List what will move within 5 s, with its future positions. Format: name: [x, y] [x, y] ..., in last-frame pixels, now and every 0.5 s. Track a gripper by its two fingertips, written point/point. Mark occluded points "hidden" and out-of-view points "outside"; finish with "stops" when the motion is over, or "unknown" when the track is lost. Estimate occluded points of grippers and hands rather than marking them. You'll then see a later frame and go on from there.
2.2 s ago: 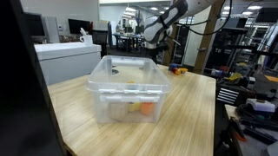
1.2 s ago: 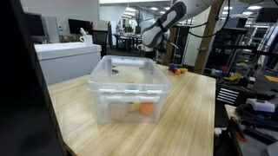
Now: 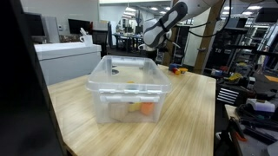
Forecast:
light wooden block: hidden hidden hidden hidden hidden hidden hidden [132, 42] [112, 40] [110, 62] [111, 85]
robot gripper: [146, 71]/[153, 72] [145, 72]/[153, 73] [145, 72]/[152, 74] [145, 72]/[151, 74] [147, 72]/[152, 73] [143, 63]/[148, 64] [137, 52]/[142, 54] [130, 42]/[136, 45] [109, 39]/[117, 44] [109, 50]/[120, 56] [121, 50]/[133, 56]

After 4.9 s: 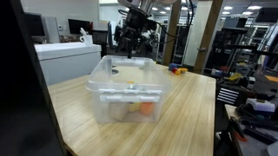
small dark object: [142, 68] [142, 68] [142, 68] [142, 68] [142, 68] [142, 68] [140, 68] [135, 68] stops
robot gripper: [116, 52]/[129, 58] [134, 46]/[144, 52] [148, 56]/[156, 59] [148, 64]/[156, 66] [145, 66]/[152, 68] [142, 68]/[148, 69] [140, 67]/[145, 68] [133, 56]/[137, 57] [130, 44]/[135, 46] [135, 52]/[140, 53] [140, 62]/[145, 63]

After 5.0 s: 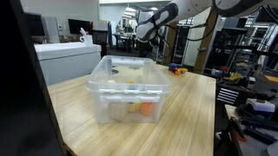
robot gripper: [140, 62]/[145, 63] [139, 64]/[144, 65] [136, 65]/[141, 66] [134, 65]/[138, 66] [131, 64]/[136, 65] [131, 64]/[137, 65] [133, 66]/[142, 68] [135, 70]/[146, 71] [134, 70]/[146, 71] [132, 69]/[147, 70] [128, 63]/[145, 65]

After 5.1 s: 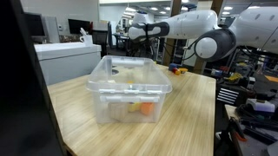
robot gripper: [128, 62]/[145, 64] [128, 62]/[144, 63] [128, 61]/[144, 62] [128, 67]/[143, 68] [129, 69]/[144, 70] [131, 69]/[144, 71] [132, 70]/[143, 71] [133, 69]/[139, 71] [133, 69]/[136, 70] [133, 69]/[136, 70] [132, 66]/[135, 67]

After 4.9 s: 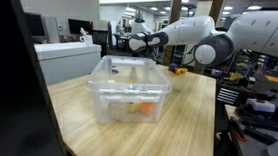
small dark object: [133, 67] [130, 56] [135, 45] [136, 45] [138, 45] [141, 45] [146, 45] [150, 45] [150, 42] [152, 30] hidden
robot gripper: [132, 68]/[135, 69] [129, 56]/[132, 57] [133, 45]/[136, 46] [135, 45]/[138, 46] [137, 46]/[140, 46] [140, 46]/[143, 47] [145, 45]/[148, 46] [149, 45]/[152, 46] [149, 42]/[152, 43] [147, 29]/[152, 30] [155, 26]/[161, 27]

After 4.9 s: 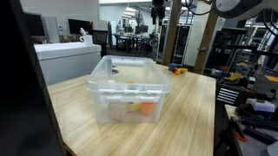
robot gripper: [154, 24]/[160, 25] [156, 31]/[164, 32] [157, 35]/[166, 36] [154, 37]/[163, 38] [152, 39]/[160, 40] [149, 40]/[158, 41] [149, 41]/[155, 42] [150, 42]/[155, 43] [152, 42]/[157, 43] [153, 43]/[159, 44] [150, 51]/[156, 52]

